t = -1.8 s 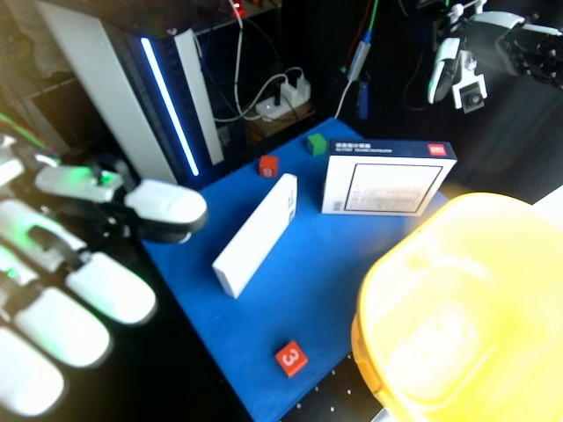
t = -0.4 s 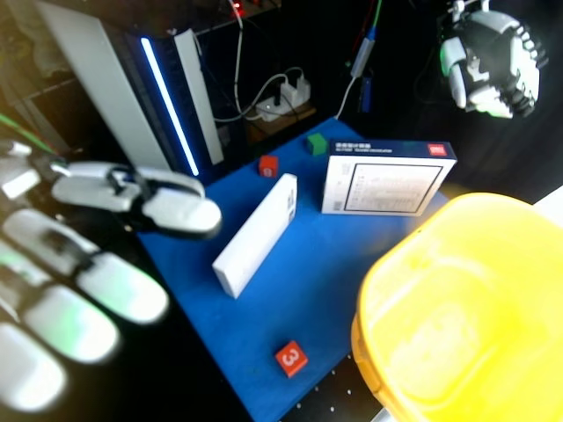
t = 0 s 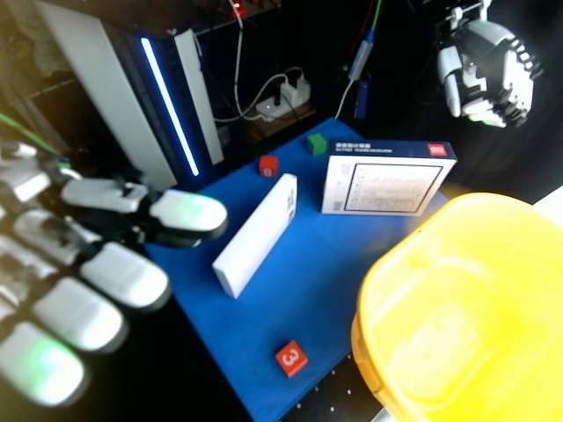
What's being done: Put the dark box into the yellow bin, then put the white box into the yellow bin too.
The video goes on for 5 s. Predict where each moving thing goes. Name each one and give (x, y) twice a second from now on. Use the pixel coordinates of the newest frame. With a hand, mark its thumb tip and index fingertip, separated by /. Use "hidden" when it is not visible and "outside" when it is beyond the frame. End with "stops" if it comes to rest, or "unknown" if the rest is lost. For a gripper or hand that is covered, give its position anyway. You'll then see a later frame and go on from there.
dark calculator box: (387, 177) (387, 177) (387, 177) (387, 177) (387, 177) (387, 177) (385, 181) (387, 180) (373, 148) (391, 107) (428, 120)
left robot hand: (194, 237)/(224, 218) (204, 242)/(245, 216) (213, 238)/(263, 216) (216, 239)/(270, 223) (220, 240)/(276, 229) (219, 236)/(274, 223) (220, 237)/(274, 224) (223, 234)/(279, 224) (230, 231)/(284, 235) (239, 228)/(294, 231) (255, 211)/(314, 205)
right robot hand: (456, 115)/(466, 113) (437, 124)/(460, 122) (398, 122)/(517, 112) (372, 120)/(464, 134) (345, 118)/(412, 156) (340, 132)/(395, 186) (373, 148)/(375, 185) (375, 147)/(378, 183) (369, 107)/(362, 141) (400, 57)/(390, 87) (442, 73)/(441, 109)

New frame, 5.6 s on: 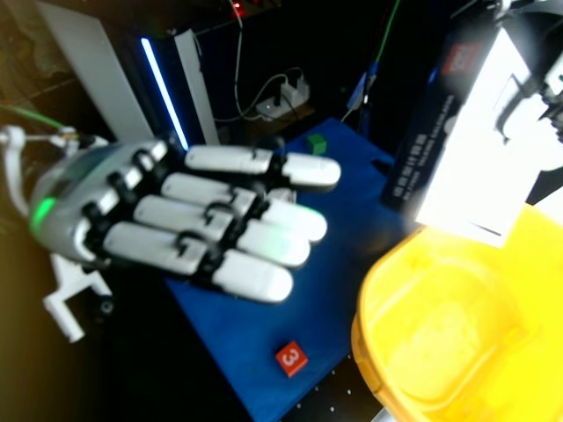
dark calculator box: (473, 136) (489, 170) (483, 296) (480, 322) stops
white box: (257, 236) (257, 236) (257, 236) (257, 236) (257, 236) (257, 236) (257, 236) (257, 237) (261, 243) (280, 224) (310, 186)
left robot hand: (274, 192)/(339, 173) (289, 153)/(358, 132) (290, 138)/(359, 112) (275, 133)/(342, 103) (269, 166)/(340, 145) (261, 195)/(337, 185) (250, 221)/(330, 220) (246, 225)/(313, 234) (252, 227)/(303, 230) (272, 205)/(324, 205) (303, 162)/(362, 157)
right robot hand: (493, 92)/(503, 136) (493, 136)/(519, 178) (454, 160)/(556, 165) (443, 146)/(561, 152) (400, 146)/(522, 158) (368, 136)/(472, 149) (361, 149)/(453, 173) (362, 148)/(458, 173) (379, 125)/(509, 147) (394, 120)/(517, 135) (400, 117)/(517, 125)

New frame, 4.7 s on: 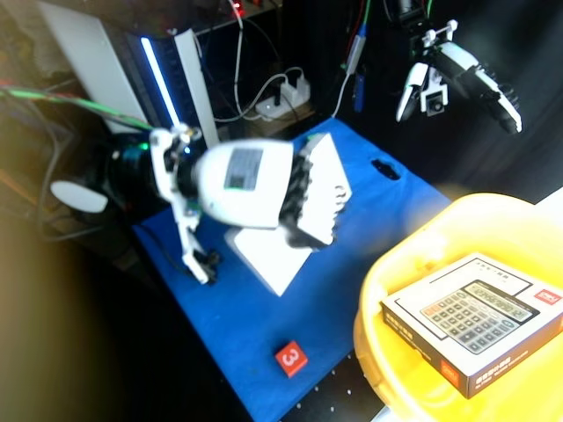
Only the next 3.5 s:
white box: (289, 214) (323, 167) (345, 174) (364, 195) (386, 225) (410, 298) (428, 319) (445, 325)
left robot hand: (281, 193)/(336, 193) (317, 141)/(380, 133) (337, 143)/(406, 131) (353, 159)/(427, 143) (375, 187)/(459, 173) (393, 243)/(538, 225) (402, 257)/(559, 236) (409, 259)/(561, 236)
right robot hand: (399, 120)/(515, 131) (401, 115)/(518, 121) (394, 113)/(509, 122) (385, 111)/(496, 125) (372, 101)/(493, 118) (364, 103)/(486, 119) stops

